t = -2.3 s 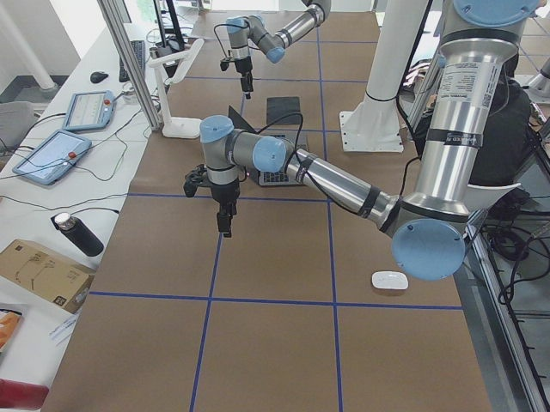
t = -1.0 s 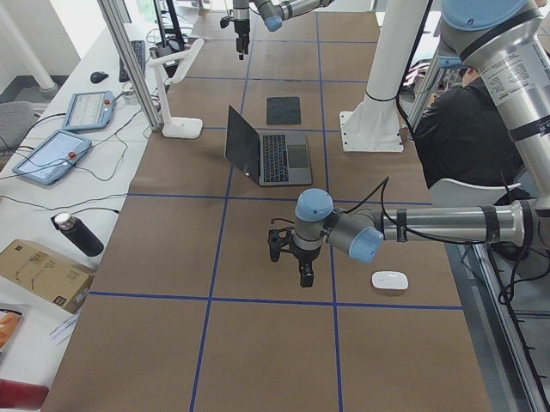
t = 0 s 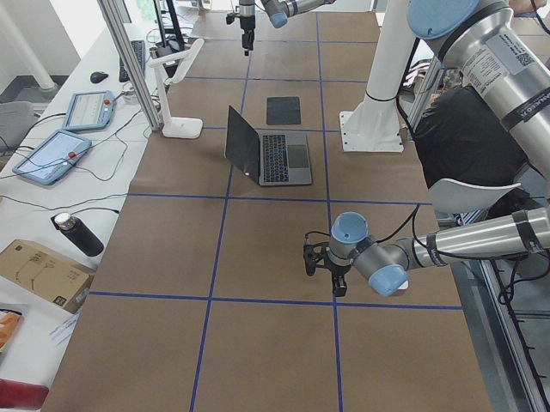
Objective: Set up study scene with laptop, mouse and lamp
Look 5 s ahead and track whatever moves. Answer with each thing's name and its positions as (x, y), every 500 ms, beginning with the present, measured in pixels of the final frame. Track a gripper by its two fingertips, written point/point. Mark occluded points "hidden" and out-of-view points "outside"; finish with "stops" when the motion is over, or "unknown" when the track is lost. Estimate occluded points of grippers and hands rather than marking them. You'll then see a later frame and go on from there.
robot's left gripper: (340, 293)/(335, 267) (349, 287)/(343, 262) (361, 286)/(355, 261) (371, 290)/(367, 265) (378, 289)/(375, 264) (385, 287)/(382, 263) (389, 285)/(386, 261) (391, 286)/(388, 262) (391, 292)/(388, 268) stops

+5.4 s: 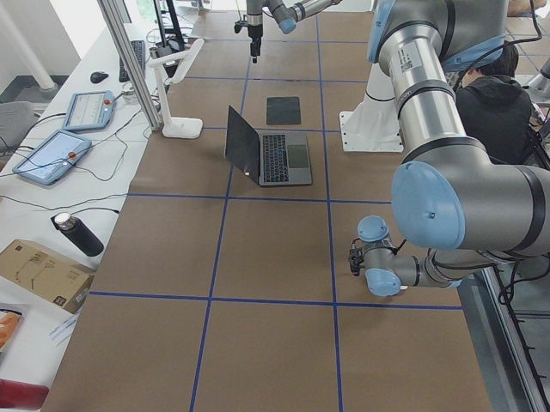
white computer mouse: (389, 281) hidden hidden hidden hidden hidden hidden hidden hidden (299, 99) (292, 100)
robot's left gripper: (392, 292)/(389, 271) (392, 290)/(390, 274) (392, 284)/(389, 269) (391, 254)/(388, 239) (390, 217)/(386, 202) (375, 192)/(370, 178) (358, 166)/(353, 154) (341, 134)/(337, 123) (321, 114)/(317, 104) (303, 105)/(299, 95) (291, 105)/(288, 96)
robot's right gripper: (255, 64)/(258, 57) (255, 64)/(258, 57) (257, 63)/(260, 56) (257, 63)/(260, 56) (258, 63)/(261, 56) (258, 64)/(261, 57) (258, 64)/(262, 57) (260, 64)/(263, 57) (261, 57)/(265, 50) (264, 47)/(267, 40) (266, 41)/(269, 34)

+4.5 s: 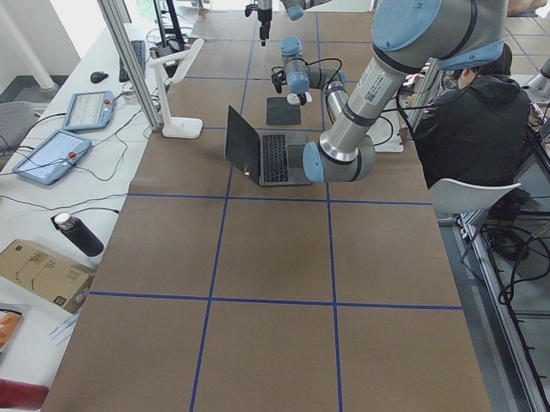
white computer mouse: (299, 99) (292, 100) (285, 101) (282, 102) (281, 104) (281, 106) (281, 109) stops
robot's left gripper: (302, 105)/(299, 95) (291, 105)/(288, 96) (286, 108)/(285, 99) (283, 107)/(283, 99) (282, 110)/(283, 103) (283, 113)/(283, 106) (283, 115)/(284, 106) (283, 113)/(283, 103) (282, 117)/(282, 105) (280, 137)/(282, 123) (281, 161)/(285, 145)
robot's right gripper: (264, 46)/(267, 40) (266, 41)/(269, 34) (266, 41)/(269, 34) (266, 40)/(269, 34) (266, 41)/(269, 34) (266, 41)/(269, 34) (266, 40)/(269, 34) (266, 40)/(269, 33) (269, 34)/(271, 27) (279, 25)/(280, 17) (280, 17)/(281, 10)

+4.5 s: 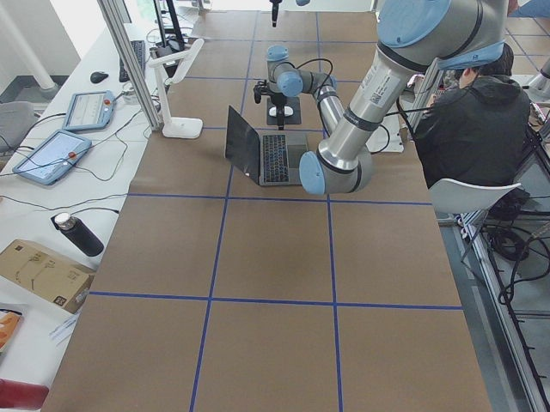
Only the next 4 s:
robot's left gripper: (280, 137)/(282, 123) (281, 162)/(284, 146) (256, 199)/(264, 181) (224, 261)/(238, 237) (219, 306)/(231, 276) stops
robot's right gripper: (279, 24)/(280, 17) (280, 17)/(281, 10) (280, 12)/(283, 6) stops

